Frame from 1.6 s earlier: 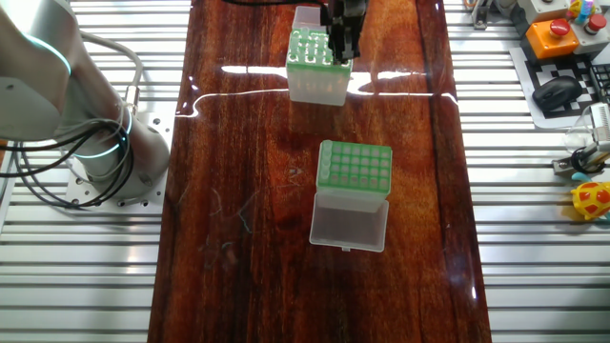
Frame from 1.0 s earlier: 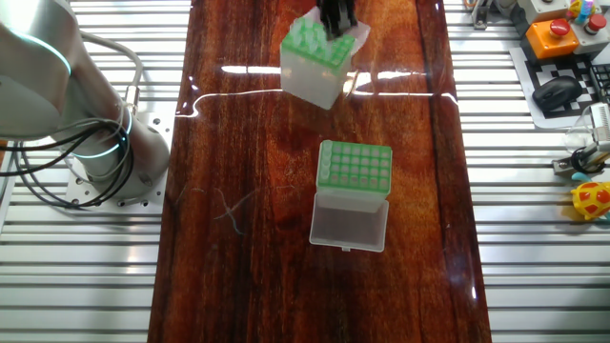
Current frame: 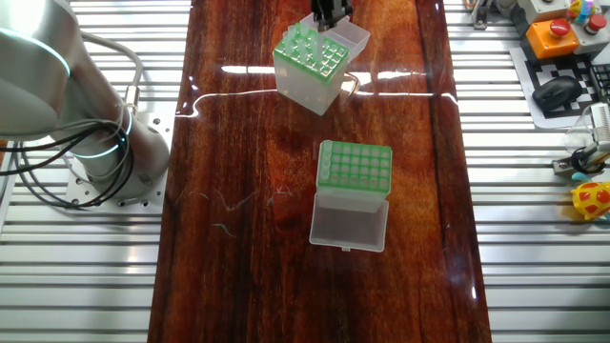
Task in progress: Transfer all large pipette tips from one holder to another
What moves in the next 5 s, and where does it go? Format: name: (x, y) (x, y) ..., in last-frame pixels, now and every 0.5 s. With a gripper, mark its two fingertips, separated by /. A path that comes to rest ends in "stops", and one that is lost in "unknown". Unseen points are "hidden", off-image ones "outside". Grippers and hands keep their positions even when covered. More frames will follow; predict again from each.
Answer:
large translucent pipette tip: (320, 44) (320, 38) (319, 31) (325, 55) (330, 78) (333, 103) (336, 124) (336, 142) (336, 160) (337, 169) (338, 178)
gripper: (320, 21)/(322, 26) (320, 8)/(322, 13) (320, 4)/(322, 9) (327, 36)/(330, 40) (329, 45)/(333, 50) (333, 91)/(337, 97) (338, 105)/(342, 110) (344, 132)/(348, 137) (338, 138)/(342, 143) (340, 145)/(344, 150) (344, 157)/(348, 162)

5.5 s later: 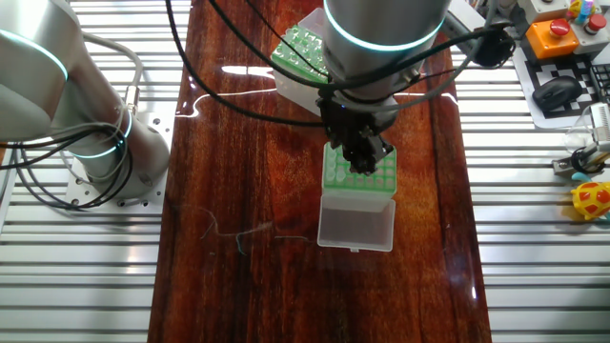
gripper: (340, 149)/(352, 165) (340, 122)/(355, 142) (336, 90)/(341, 100) (331, 74)/(333, 76) (320, 54)/(325, 63) (314, 36)/(319, 44) (313, 34)/(317, 42) (315, 49)/(320, 57) (310, 52)/(315, 60) (310, 54)/(315, 62) (314, 53)/(316, 56)

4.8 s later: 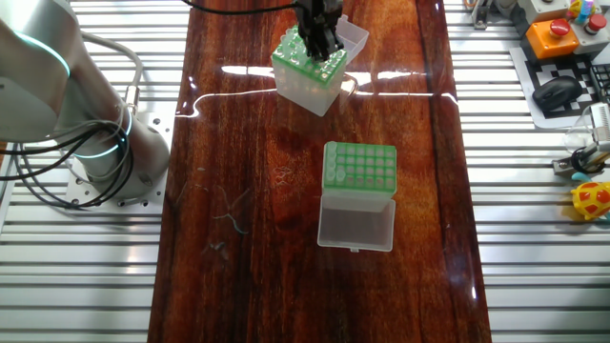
large translucent pipette tip: (312, 71) (313, 62) (314, 49) (312, 37) (310, 33) (312, 36) (314, 40) (323, 62) (333, 84) (341, 102) (343, 118)
gripper: (311, 55)/(316, 62) (313, 45)/(316, 49) (316, 25)/(319, 29) (313, 9)/(316, 13) (306, 1)/(309, 6) outside/(311, 3) (316, 18)/(320, 22) (323, 41)/(327, 44) (335, 66)/(339, 70) (344, 77)/(348, 81) (348, 116)/(353, 121)

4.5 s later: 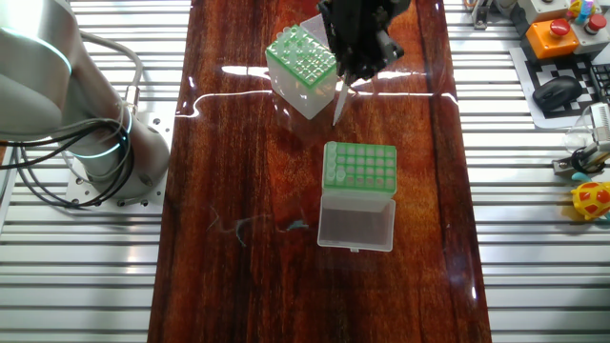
large translucent pipette tip: (341, 102) (343, 118) (345, 135) (347, 148) (348, 152) (345, 158) (339, 174) stops
gripper: (345, 74)/(349, 79) (348, 113)/(353, 118) (348, 129)/(352, 133) (351, 128)/(355, 133) (351, 133)/(355, 137) (347, 135)/(352, 140) (342, 136)/(354, 148) (335, 107)/(351, 124) (321, 84)/(331, 99) (314, 65)/(320, 73) (307, 49)/(312, 58)

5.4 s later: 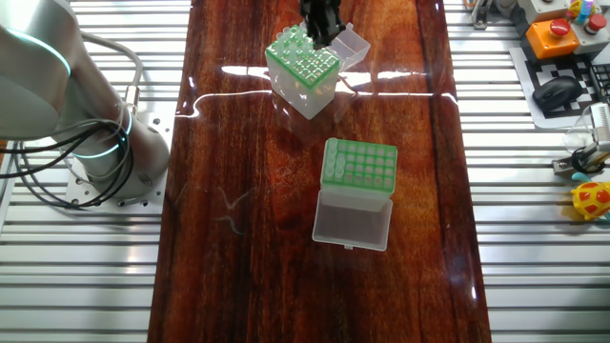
large translucent pipette tip: (306, 63) (306, 63) (306, 63) (306, 63) (306, 63) (306, 63) (307, 55) (308, 34) (309, 20) (310, 15) (315, 26)
gripper: (315, 37)/(319, 46) (312, 36)/(316, 45) (311, 41)/(314, 49) (308, 41)/(311, 50) (305, 42)/(308, 51) (304, 46)/(307, 53) (306, 38)/(308, 42) (309, 12)/(311, 16) outside outside (318, 4)/(320, 8)

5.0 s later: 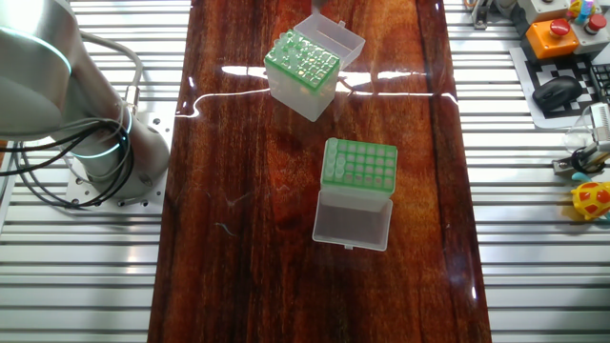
large translucent pipette tip: (315, 26) (320, 45) (327, 62) (332, 84) (339, 114) (342, 130) (344, 135) (343, 139) (339, 145) (339, 150) (338, 161)
gripper: (318, 4)/(320, 8) (321, 23)/(324, 27) (328, 38)/(331, 43) (337, 58)/(341, 62) (343, 92)/(347, 96) (345, 107)/(350, 111) (345, 112)/(349, 117) (344, 118)/(348, 122) (340, 124)/(344, 128) (334, 118)/(348, 133) (318, 83)/(334, 100)

